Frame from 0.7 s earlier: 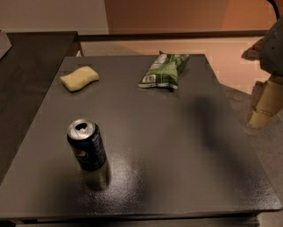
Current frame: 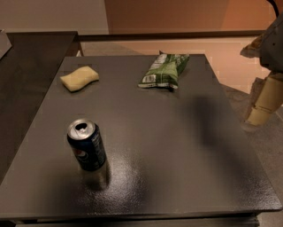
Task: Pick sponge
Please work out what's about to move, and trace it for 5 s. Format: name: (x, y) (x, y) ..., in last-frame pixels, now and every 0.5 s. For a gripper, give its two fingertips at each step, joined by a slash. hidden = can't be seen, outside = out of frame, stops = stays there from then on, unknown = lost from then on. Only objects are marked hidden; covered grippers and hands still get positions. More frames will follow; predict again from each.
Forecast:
robot gripper: (249, 127)/(242, 53) (229, 110)/(227, 39) (203, 97)/(204, 31) (173, 87)/(178, 27) (149, 82)/(156, 31) (131, 81)/(141, 36) (116, 79)/(130, 40) (104, 78)/(120, 43) (93, 79)/(110, 46) (88, 84)/(101, 52) (81, 89)/(93, 57)

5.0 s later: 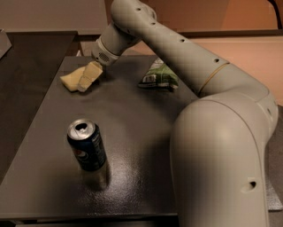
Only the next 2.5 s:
yellow sponge: (80, 78) (79, 78) (81, 78) (84, 74) (88, 63) (93, 49)
robot gripper: (81, 89)/(93, 57) (80, 87)/(87, 66) (82, 85)/(87, 69) (86, 81)/(90, 66) (90, 71)/(95, 55) (98, 58)/(102, 40)

